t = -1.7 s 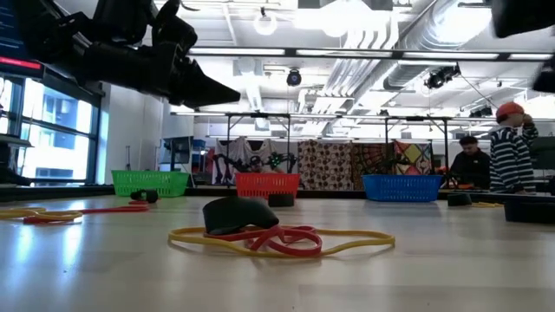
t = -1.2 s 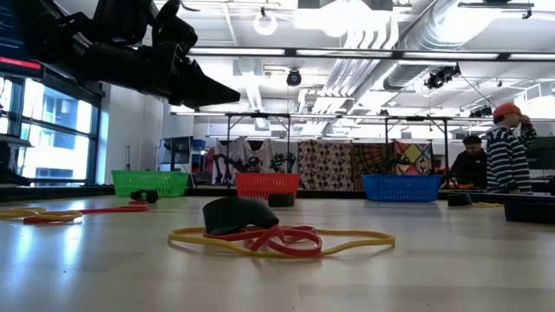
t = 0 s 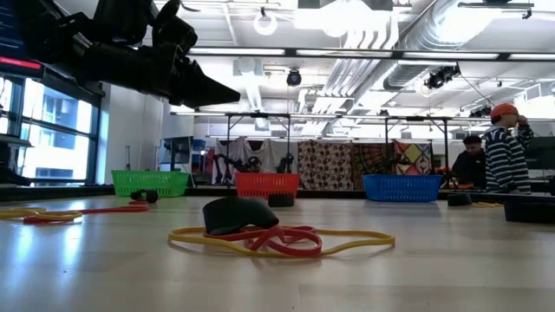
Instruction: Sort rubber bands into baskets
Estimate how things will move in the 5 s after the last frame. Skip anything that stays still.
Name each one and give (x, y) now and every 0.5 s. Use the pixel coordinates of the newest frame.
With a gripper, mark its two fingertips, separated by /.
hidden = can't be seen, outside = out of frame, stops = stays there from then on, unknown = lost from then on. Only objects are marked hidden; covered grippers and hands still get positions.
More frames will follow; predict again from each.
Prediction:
yellow rubber band: hidden hidden hidden (405, 92) (399, 117) (394, 143) (389, 163) (387, 164) (386, 165) hidden hidden
robot's right gripper: outside outside (458, 72)/(458, 72) (396, 73)/(396, 73) (400, 86)/(400, 86) (401, 127)/(401, 127) (403, 153)/(403, 153) (400, 154)/(400, 154) (399, 159)/(399, 159) (403, 179)/(403, 179) (405, 191)/(412, 189)

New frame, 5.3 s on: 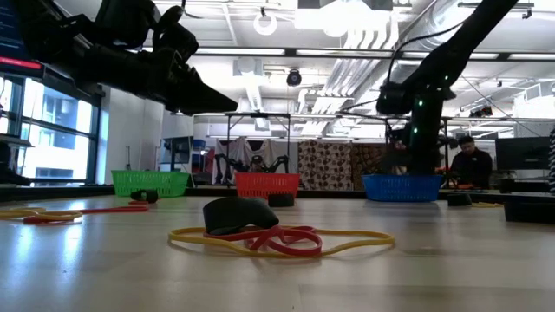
wide black rubber band: (281, 200) (281, 200) (281, 200) (281, 200) (281, 200) (281, 200) (281, 200) (282, 200) (285, 187) (271, 144) (266, 140)
robot's left gripper: (237, 106)/(237, 106) (236, 112)/(236, 112) (237, 140)/(237, 139) (259, 173)/(264, 174) (263, 189)/(274, 189) (263, 190)/(274, 190) (266, 189)/(276, 189) (281, 204)/(293, 206) (287, 198)/(287, 198) (270, 137)/(270, 137) (259, 131)/(259, 131)
robot's right gripper: (414, 185)/(420, 182) (378, 150)/(379, 150) (348, 144)/(348, 144) (350, 134)/(350, 134) stops

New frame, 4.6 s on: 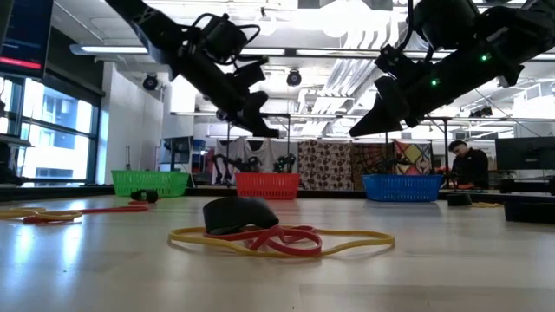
wide black rubber band: (268, 133) (266, 141) (264, 147) hidden hidden hidden hidden hidden hidden hidden hidden
robot's left gripper: (269, 134)/(269, 134) (258, 131)/(258, 131) (264, 156)/(264, 156) (265, 172)/(265, 172) (261, 187)/(261, 187) (261, 172)/(263, 172) (272, 165)/(273, 165) (264, 126)/(264, 126) (253, 110)/(253, 110) (255, 105)/(255, 105) (255, 106)/(255, 106)
robot's right gripper: (350, 134)/(350, 134) (350, 134)/(350, 134) (350, 133)/(350, 133) (350, 134)/(350, 134) (350, 138)/(350, 138) (350, 141)/(350, 141) (349, 140)/(349, 140) (350, 143)/(350, 143) (418, 154)/(418, 154) (522, 186)/(533, 183) (550, 225)/outside

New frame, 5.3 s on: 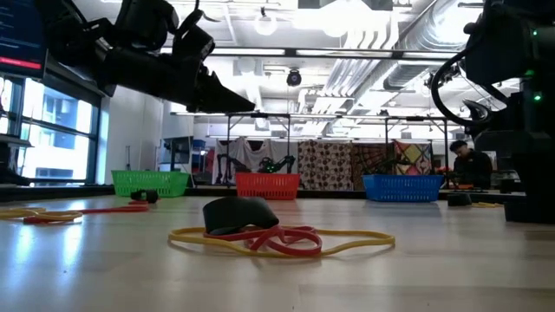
red rubber band: hidden hidden hidden (510, 191) (499, 184) (487, 176) (471, 168) (448, 157) (402, 139) (359, 117) (348, 110)
yellow rubber band: hidden hidden hidden (532, 199) (525, 201) (518, 204) (509, 207) (499, 208) (493, 208) stops
robot's left gripper: (255, 107)/(255, 107) (254, 110)/(254, 110) (254, 110)/(254, 110) (254, 110)/(254, 110) (253, 110)/(253, 110) (253, 111)/(253, 111) (253, 111)/(253, 111) (254, 110)/(254, 110) (260, 117)/(260, 116) (308, 122)/(312, 118) (330, 114)/(338, 107)
robot's right gripper: (551, 226)/outside outside (517, 193)/(517, 193) (491, 182)/(491, 182) (479, 170)/(479, 170) (465, 155)/(465, 155) (458, 150)/(458, 150) (435, 122)/(435, 122) (392, 110)/(392, 110) (351, 90)/(351, 90) (347, 86)/(347, 86)

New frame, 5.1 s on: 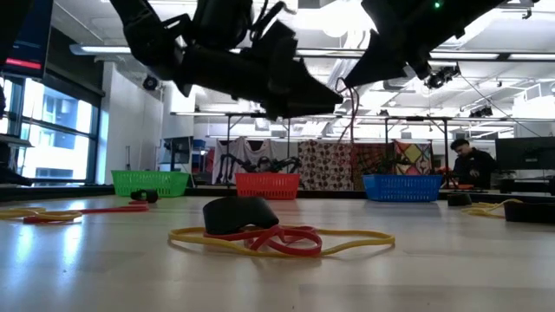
red rubber band: (348, 109) (347, 105) (346, 103) (346, 100) (342, 106) (335, 123) (297, 111) (240, 101) (209, 116) (183, 127) (161, 152)
robot's left gripper: (334, 108)/(342, 100) (340, 101)/(346, 91) (347, 86)/(352, 76) (349, 82)/(350, 79) (349, 82)/(349, 82) (344, 101)/(344, 101) (303, 91)/(303, 91) (247, 81)/(247, 81) (215, 98)/(215, 98) (193, 112)/(193, 112) (170, 136)/(170, 136)
robot's right gripper: (346, 84)/(346, 84) (340, 75)/(340, 75) (334, 65)/(334, 65) (333, 65)/(333, 65) (332, 65)/(332, 65) (330, 59)/(339, 65) (332, 63)/(340, 66) (342, 87)/(342, 88) (335, 125)/(335, 125) stops

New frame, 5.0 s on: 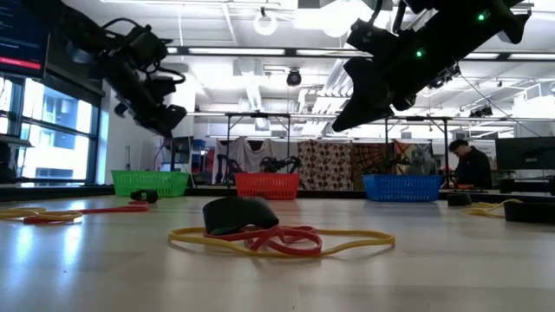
red rubber band: (161, 152) (159, 167) hidden hidden hidden hidden hidden hidden hidden hidden hidden
robot's left gripper: (170, 136)/(170, 136) (169, 155)/(169, 155) (161, 159)/(161, 159) (161, 174)/(161, 174) (160, 172)/(165, 173) (170, 156)/(176, 157) (207, 127)/(209, 127) (218, 122)/(218, 122) (128, 120)/(126, 119) outside outside
robot's right gripper: (335, 129)/(335, 129) (332, 129)/(332, 129) (331, 128)/(331, 128) (331, 128)/(331, 128) (332, 129)/(332, 129) (332, 129)/(332, 129) (332, 127)/(332, 127) (332, 127)/(332, 127) (332, 127)/(332, 127) (322, 126)/(322, 126) (309, 115)/(309, 115)

